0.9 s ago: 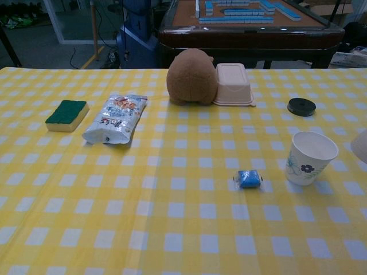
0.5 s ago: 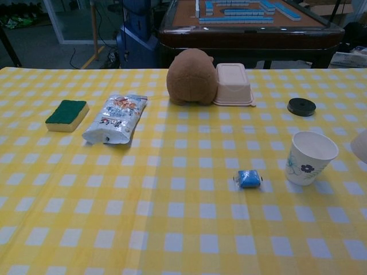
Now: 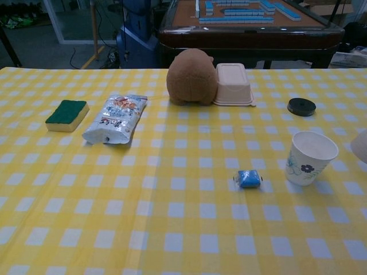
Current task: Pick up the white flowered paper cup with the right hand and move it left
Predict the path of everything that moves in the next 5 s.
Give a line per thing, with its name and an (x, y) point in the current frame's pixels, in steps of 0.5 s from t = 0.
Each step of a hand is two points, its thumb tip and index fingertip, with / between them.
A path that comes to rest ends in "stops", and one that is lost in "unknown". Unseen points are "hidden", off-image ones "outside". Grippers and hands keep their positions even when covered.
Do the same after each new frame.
white flowered paper cup: (309, 158) (309, 158) (309, 158) (309, 158) (308, 155) (305, 146) (303, 141) (303, 145) (296, 142) (290, 137) (292, 138)
right robot hand: outside (349, 156)/(306, 113) (339, 164)/(296, 123) (323, 168)/(287, 131) (316, 164)/(296, 137) (313, 152)/(303, 128) (318, 143)/(304, 116) (325, 147)/(302, 104) (333, 149)/(301, 101) (316, 142)/(283, 102) (297, 147)/(270, 115)

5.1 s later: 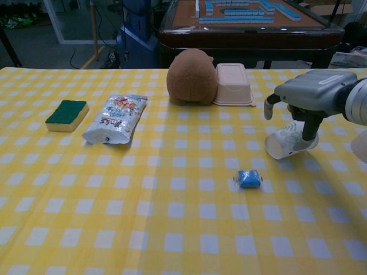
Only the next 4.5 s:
white flowered paper cup: (292, 139) (290, 137) (292, 139) (277, 135) (257, 134) (245, 146) (241, 160) (242, 169) (250, 170) (251, 170)
right robot hand: (294, 148)/(268, 119) (288, 151)/(264, 126) (287, 154)/(274, 134) (274, 146)/(264, 122) (261, 142)/(253, 110) (254, 150)/(249, 119) (249, 162)/(245, 133) (251, 170)/(234, 134) (268, 172)/(242, 121) (295, 172)/(269, 128)

